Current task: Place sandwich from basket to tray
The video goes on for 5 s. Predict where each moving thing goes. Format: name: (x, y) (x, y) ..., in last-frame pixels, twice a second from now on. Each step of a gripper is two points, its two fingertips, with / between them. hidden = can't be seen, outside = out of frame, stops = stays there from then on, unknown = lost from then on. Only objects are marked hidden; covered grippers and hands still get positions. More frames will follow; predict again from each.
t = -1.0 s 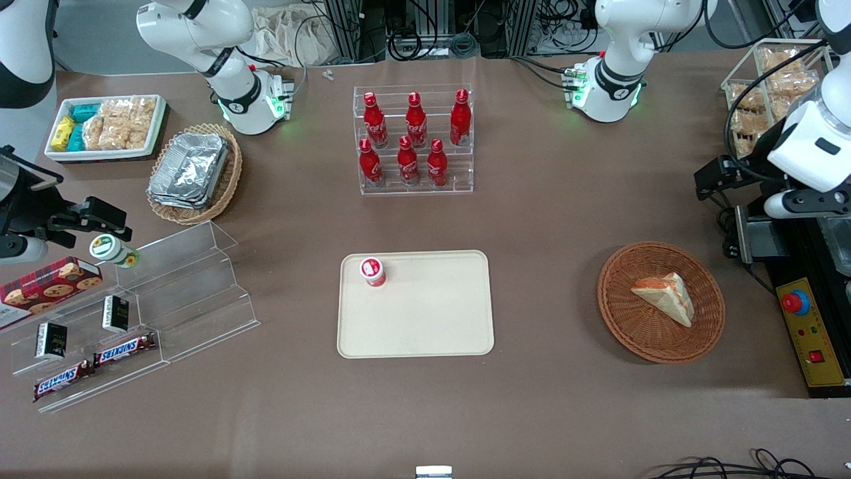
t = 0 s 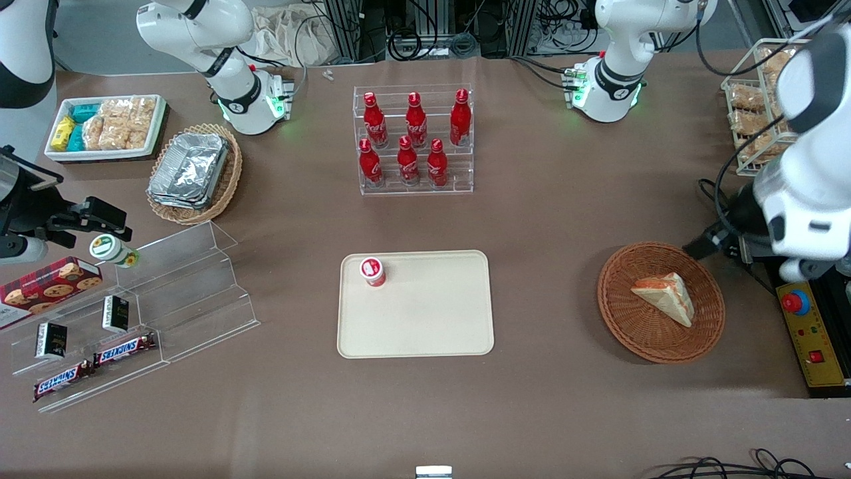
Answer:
triangular sandwich: (668, 297) (668, 297) (668, 297) (668, 297) (668, 297) (668, 297) (668, 297) (673, 278) (596, 275) (521, 287) (467, 298)
gripper: (690, 255)/(727, 225) (681, 284)/(705, 253) (671, 290)/(688, 261) (668, 296)/(684, 267) (678, 299)/(693, 268) (662, 301)/(677, 272) (664, 301)/(673, 284) (679, 273)/(687, 265) (597, 257)/(605, 256) (497, 266)/(505, 267) (462, 281)/(469, 281)

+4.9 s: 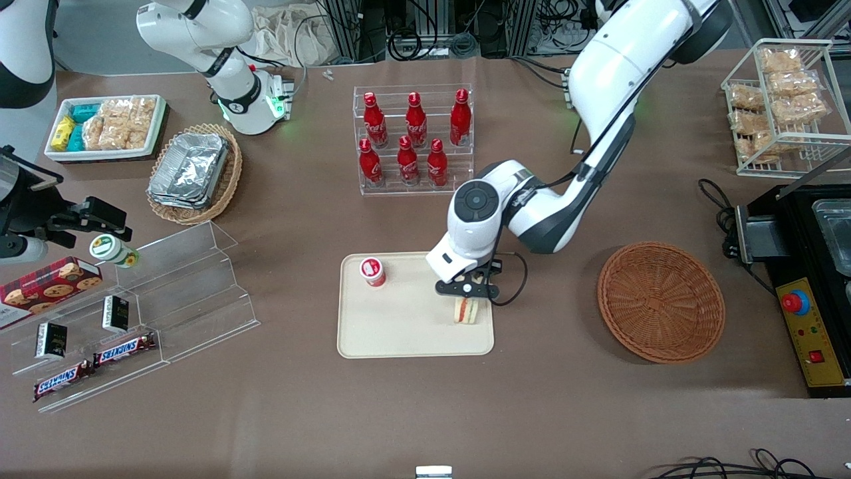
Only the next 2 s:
gripper: (465, 279)/(472, 280) (462, 286)/(477, 287) (455, 287)/(494, 288) (520, 262)/(570, 262) (611, 213)/(665, 210)

